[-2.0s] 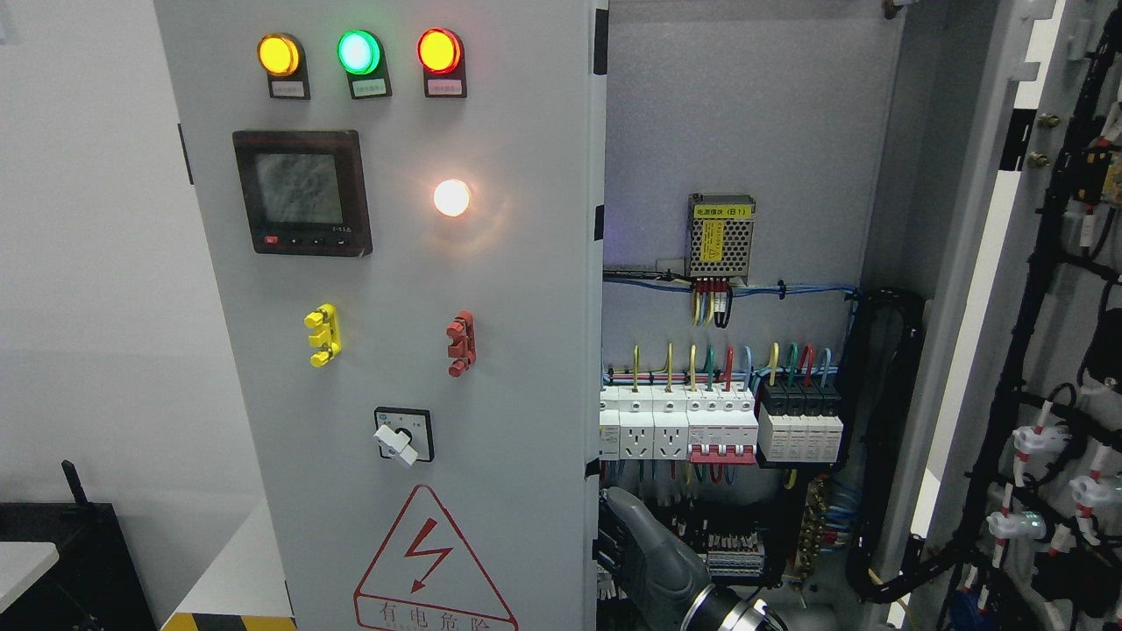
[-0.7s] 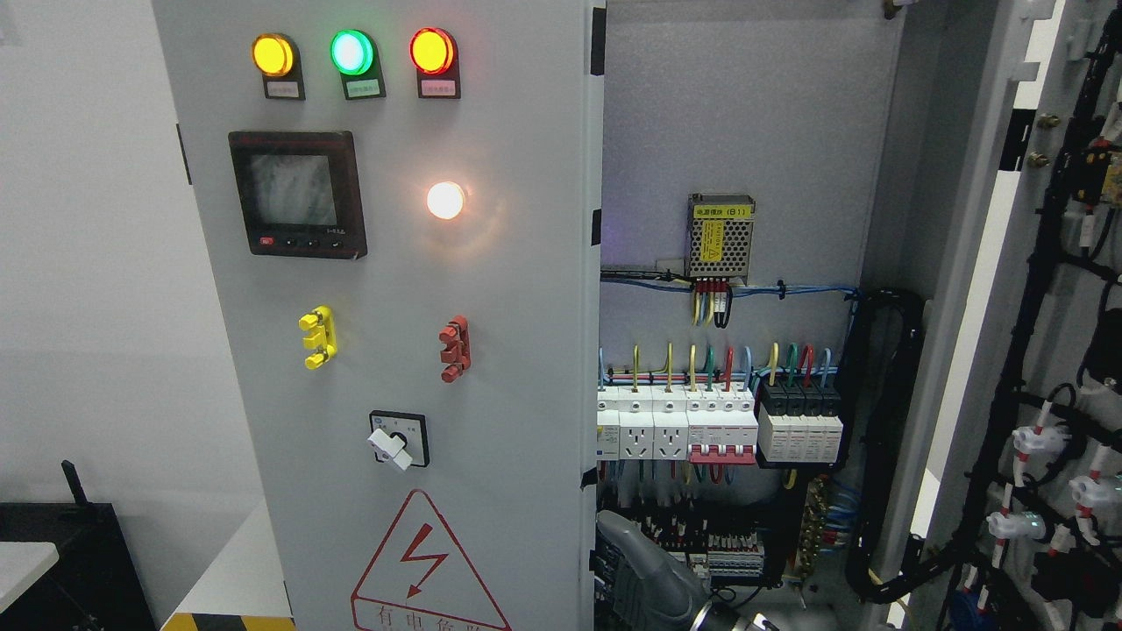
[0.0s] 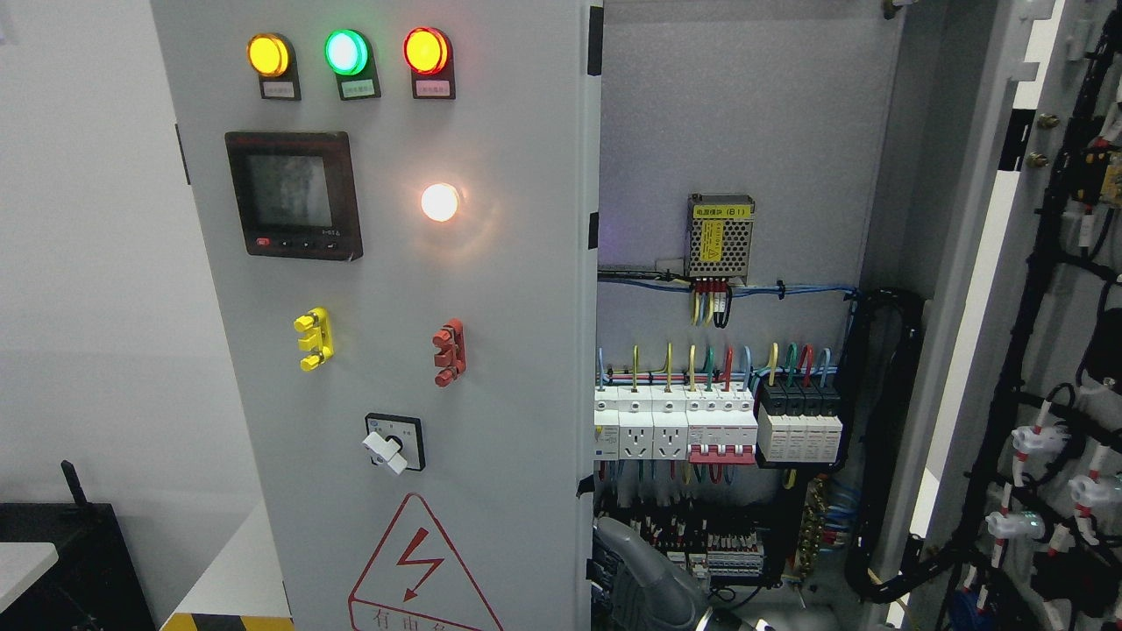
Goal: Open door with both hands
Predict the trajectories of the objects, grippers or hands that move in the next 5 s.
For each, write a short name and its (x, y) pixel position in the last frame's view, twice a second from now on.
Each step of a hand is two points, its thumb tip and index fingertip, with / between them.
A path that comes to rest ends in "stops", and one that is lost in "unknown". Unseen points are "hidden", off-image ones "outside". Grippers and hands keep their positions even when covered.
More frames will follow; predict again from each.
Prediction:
grey cabinet door with indicator lamps and meter: (409, 301) (404, 301) (396, 301) (388, 301) (380, 301) (368, 301) (348, 301) (326, 301) (297, 301) (265, 302) (240, 304)
right robot hand: (596, 522)/(561, 543) (586, 535)/(552, 558) (575, 554)/(539, 576) (564, 570)/(527, 592) (548, 583)/(512, 607) (536, 597)/(493, 619) (522, 610)/(469, 623) (510, 620)/(449, 626) outside outside outside

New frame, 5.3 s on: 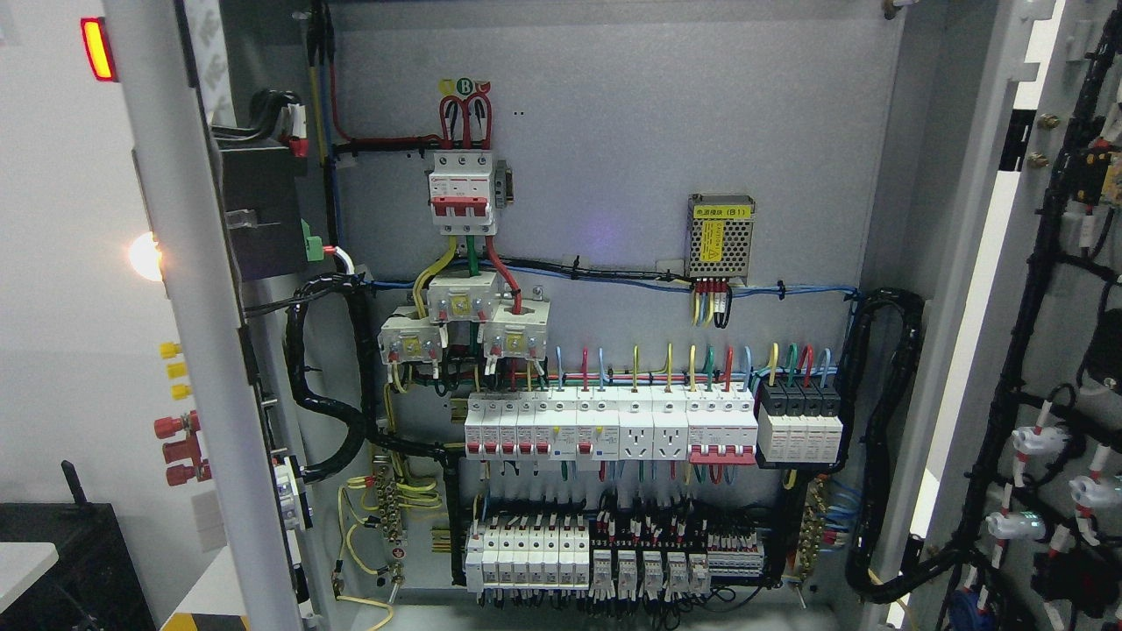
grey cabinet door with indicator lamps and meter: (224, 305) (192, 307) (164, 310) (140, 313) (125, 320) stops
right robot hand: outside outside outside outside outside outside outside (361, 619)/(349, 592) (423, 610)/(416, 584) (505, 625)/(497, 614) outside

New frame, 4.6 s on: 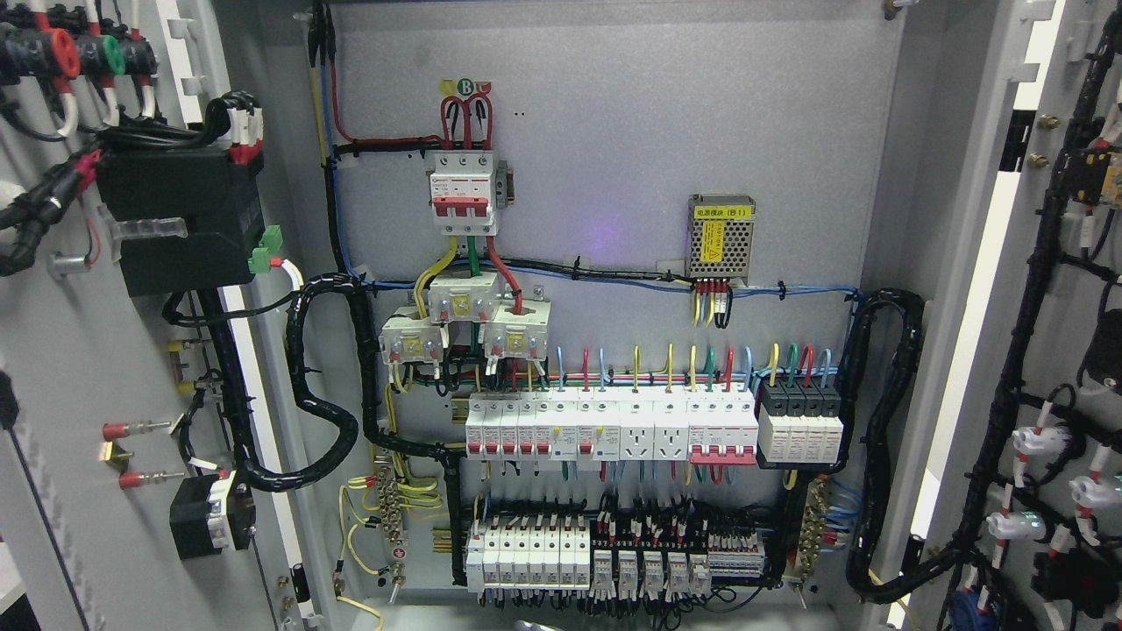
grey cabinet door with indicator lamps and meter: (121, 323) (121, 323) (121, 323) (121, 323) (121, 323) (121, 323) (121, 323) (121, 323) (111, 325) (100, 329) (91, 331)

